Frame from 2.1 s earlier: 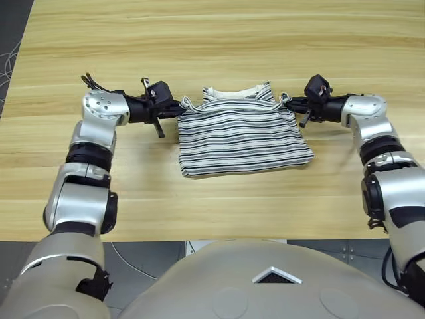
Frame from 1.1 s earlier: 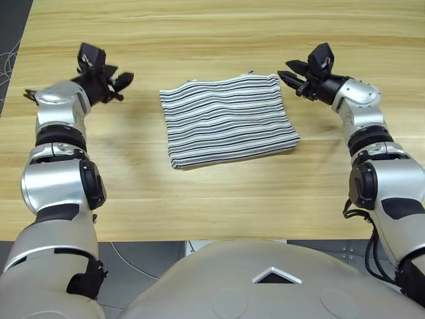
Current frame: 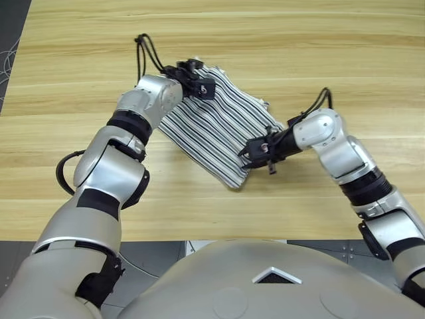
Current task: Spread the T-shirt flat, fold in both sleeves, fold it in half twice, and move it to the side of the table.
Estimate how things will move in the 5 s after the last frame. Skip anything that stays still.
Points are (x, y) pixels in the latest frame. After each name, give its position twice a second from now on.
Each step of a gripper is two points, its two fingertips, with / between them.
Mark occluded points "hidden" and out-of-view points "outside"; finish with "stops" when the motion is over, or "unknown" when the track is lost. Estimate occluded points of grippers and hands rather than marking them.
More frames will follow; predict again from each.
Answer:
black and white striped T-shirt: (218, 124) (231, 136) (239, 144) (239, 144) (239, 144) (239, 144) (239, 144) (238, 144) (237, 145) (236, 146) (236, 148)
left gripper: (203, 63)/(204, 72) (226, 39)/(225, 56) (235, 42)/(232, 64) (222, 86)/(218, 109) (210, 130)/(203, 153) (207, 160)/(199, 182) (215, 156)/(206, 179) (220, 153)/(212, 176) (218, 158)/(212, 174) (215, 165)/(211, 173) (213, 168)/(211, 171)
right gripper: (238, 154)/(242, 167) (247, 139)/(251, 155) (256, 129)/(261, 147) (267, 127)/(274, 145) (277, 126)/(287, 143) (280, 133)/(290, 150) (271, 140)/(282, 156) (258, 145)/(271, 160) (253, 154)/(264, 165) (250, 164)/(257, 170) (252, 166)/(257, 170)

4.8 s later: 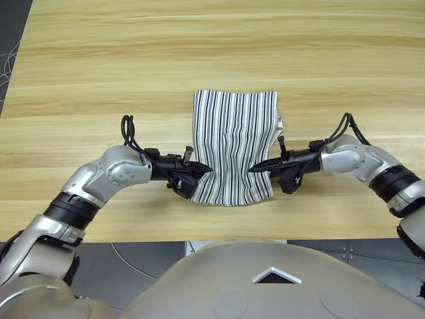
black and white striped T-shirt: (235, 147) (237, 150) (238, 153) (238, 149) (237, 133) (237, 120) (238, 107) (244, 100) (251, 95) (287, 96) (340, 100)
left gripper: (213, 169)/(211, 172) (214, 165)/(211, 170) (214, 161)/(212, 167) (212, 152)/(210, 156) (205, 135)/(206, 131) (201, 123)/(203, 120) (196, 112)/(199, 109) (157, 83)/(167, 79) (108, 49)/(127, 44) (93, 37)/(115, 32) (98, 38)/(122, 36)
right gripper: (248, 170)/(254, 173) (258, 161)/(262, 167) (267, 151)/(270, 161) (269, 143)/(271, 150) (262, 136)/(261, 132) (259, 118)/(256, 110) (257, 101)/(251, 89) (255, 91)/(244, 86) (254, 83)/(237, 89) (273, 73)/(248, 83) (304, 61)/(271, 73)

